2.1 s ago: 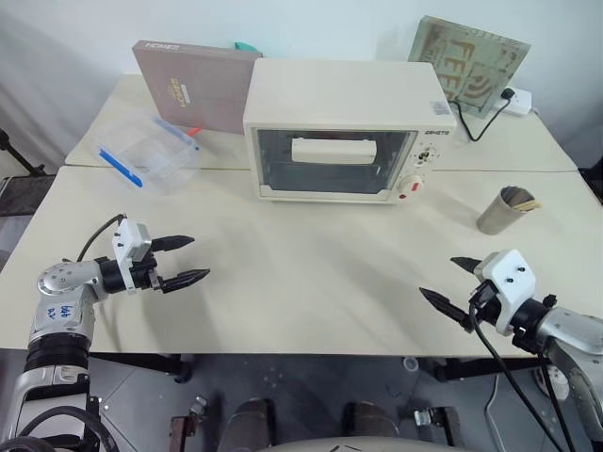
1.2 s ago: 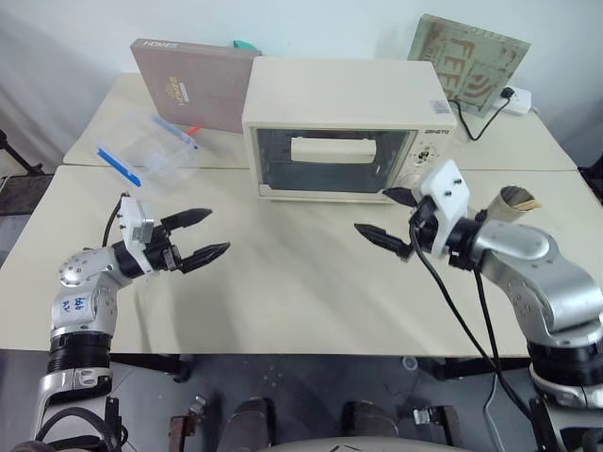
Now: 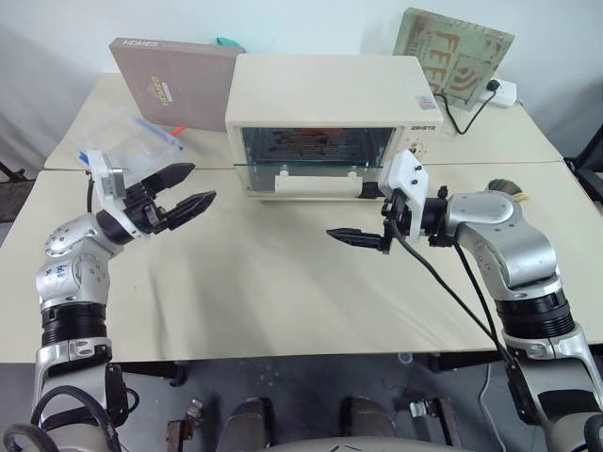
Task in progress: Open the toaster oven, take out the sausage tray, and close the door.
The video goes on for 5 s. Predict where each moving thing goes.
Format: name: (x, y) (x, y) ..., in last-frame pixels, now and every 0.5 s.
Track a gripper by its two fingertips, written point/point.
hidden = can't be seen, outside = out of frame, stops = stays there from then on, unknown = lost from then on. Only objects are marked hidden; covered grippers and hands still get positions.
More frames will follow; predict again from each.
glass oven door with cream handle: (316, 180) (315, 184) (317, 192) (322, 207) (324, 218) (324, 228) (319, 233) (311, 233) (305, 234) stops
ridged metal baking tray: (311, 142) (311, 142) (314, 143) (320, 143) (323, 143) (324, 143) (317, 143) (306, 143) (300, 144) (299, 150) (299, 170)
red sausage: (318, 127) (318, 127) (321, 127) (327, 128) (330, 128) (331, 128) (324, 128) (313, 127) (308, 127) (309, 132) (310, 150)
left gripper: (195, 166)/(216, 193) (228, 160)/(236, 172) (258, 165)/(259, 170) (272, 189)/(272, 192) (276, 205)/(276, 208) (277, 224)/(277, 227) (270, 228)/(270, 232) (246, 209)/(248, 212) (228, 214)/(230, 218) (214, 206)/(227, 217) (203, 195)/(226, 214)
right gripper: (351, 189)/(326, 232) (349, 194)/(322, 237) (351, 207)/(323, 250) (357, 230)/(335, 270) (371, 249)/(355, 290) (391, 237)/(373, 279) (361, 184)/(343, 226) (317, 154)/(306, 184) (311, 156)/(308, 175) (310, 164)/(310, 170) (310, 188)/(311, 192)

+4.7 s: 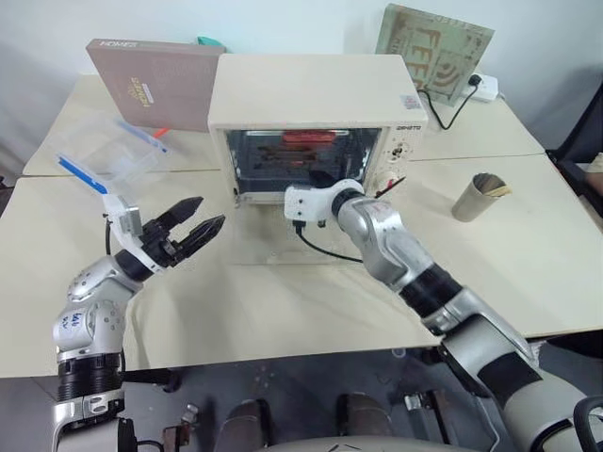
glass oven door with cream handle: (305, 234) (305, 234) (311, 233) (316, 233) (320, 233) (322, 234) (322, 234) (322, 234) (322, 234) (322, 234) (324, 193)
ridged metal baking tray: (299, 155) (300, 180) (305, 200) (304, 211) (300, 217) (299, 218) (301, 226) (283, 238) (225, 240) (167, 243) (152, 247)
red sausage: (309, 137) (310, 159) (314, 176) (310, 185) (304, 189) (302, 188) (304, 195) (284, 209) (222, 212) (160, 215) (142, 221)
left gripper: (203, 198)/(225, 217) (204, 194)/(226, 213) (211, 205)/(229, 218) (224, 210)/(234, 223) (241, 213)/(241, 229) (252, 220)/(247, 232) (254, 236)/(252, 241) (240, 248)/(239, 253) (189, 258)/(189, 264) (138, 269)/(139, 274) (126, 275)/(127, 280)
right gripper: (309, 171)/(310, 175) (310, 199)/(311, 202) (314, 220)/(315, 224) (315, 232)/(316, 236) (314, 239)/(315, 243) (315, 241)/(316, 245) (313, 239)/(313, 265) (324, 257)/(329, 303) (349, 257)/(352, 285) (374, 257)/(375, 267) (386, 216)/(386, 219)

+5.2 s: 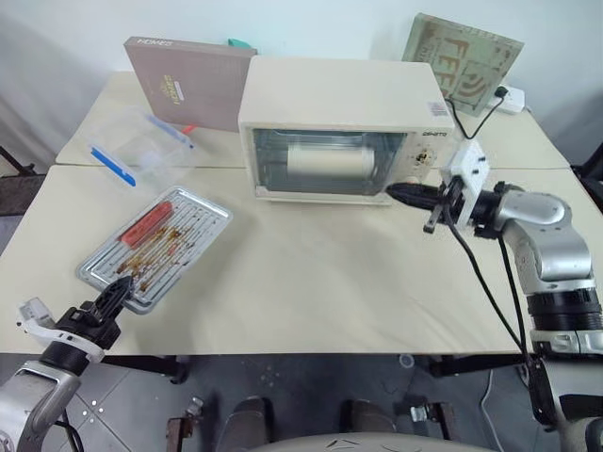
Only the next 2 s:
glass oven door with cream handle: (325, 167) (327, 165) (334, 165) (339, 165) (341, 165)
ridged metal baking tray: (156, 249) (203, 271) (286, 270) (312, 275) (327, 278)
red sausage: (146, 223) (199, 241) (291, 242) (321, 248) (340, 254)
left gripper: (131, 276)/(132, 282) (171, 292)/(171, 298) (240, 275)/(238, 280) (269, 267)/(266, 273) (286, 260)/(278, 273)
right gripper: (386, 188)/(386, 191) (382, 148)/(382, 152) (395, 249)/(395, 251) (405, 252)/(405, 255) (412, 253)/(412, 256)

